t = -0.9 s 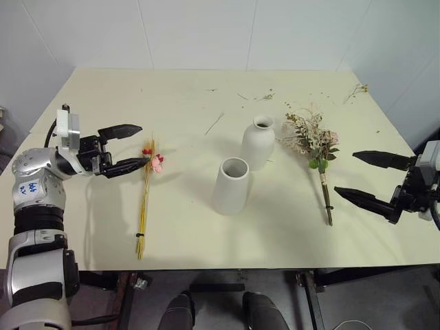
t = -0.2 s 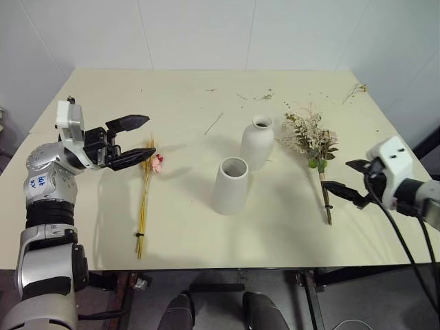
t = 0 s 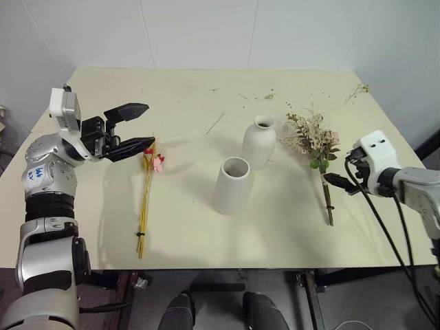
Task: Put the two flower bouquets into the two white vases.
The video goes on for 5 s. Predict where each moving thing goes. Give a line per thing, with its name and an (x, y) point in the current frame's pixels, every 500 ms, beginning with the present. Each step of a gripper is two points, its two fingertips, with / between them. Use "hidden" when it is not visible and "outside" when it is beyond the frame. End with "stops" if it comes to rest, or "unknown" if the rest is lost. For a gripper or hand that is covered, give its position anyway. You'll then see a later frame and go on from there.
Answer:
cream and green flower bouquet: (316, 148) (316, 148) (313, 148) (322, 47) (294, 6) (276, 17) (258, 30) (245, 50) (248, 61) (253, 63) (255, 63)
left gripper: (149, 107)/(155, 139) (149, 98)/(154, 127) (148, 97)/(153, 126) (146, 95)/(152, 124) (142, 109)/(148, 136) (140, 109)/(147, 136) (139, 109)/(147, 136) (142, 107)/(151, 135) (143, 104)/(153, 131) (133, 102)/(155, 122) (141, 149)/(158, 149)
right gripper: (346, 162)/(323, 176) (335, 173)/(312, 181) (330, 169)/(323, 171) (326, 89)/(319, 91) (292, 20)/(282, 23) (273, 41)/(264, 43) (256, 62)/(247, 64) (264, 66)/(241, 78) (286, 89)/(261, 112) (297, 132)/(290, 169) (310, 144)/(310, 181)

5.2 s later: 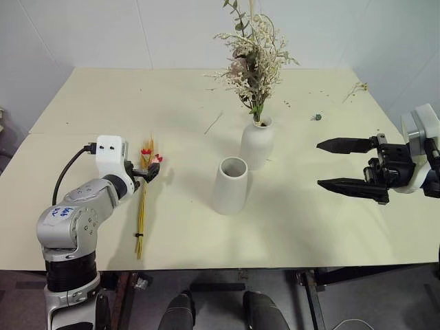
cream and green flower bouquet: (256, 63) (258, 64) (258, 63) (259, 64) (263, 65) (266, 66) stops
yellow wheat bouquet with pink and red flowers: (146, 184) (147, 184) (144, 170) (135, 93) (147, 22) (208, 20) (244, 38) (256, 73) (263, 108) (279, 108) (287, 110)
left gripper: (146, 173)/(159, 164) (142, 190)/(157, 187) (139, 181)/(145, 180) (133, 111)/(139, 109) (148, 16)/(155, 14) (208, 19)/(216, 18) (246, 57)/(253, 57) (253, 86)/(261, 94) (242, 106)/(252, 131) (193, 126)/(200, 157) (155, 129)/(164, 157)
right gripper: (316, 146)/(317, 181) (319, 145)/(319, 179) (321, 143)/(320, 178) (330, 139)/(327, 174) (337, 130)/(335, 172) (337, 141)/(332, 181) (339, 143)/(331, 182) (340, 144)/(330, 182) (343, 146)/(333, 184) (357, 149)/(348, 188) (372, 146)/(363, 184)

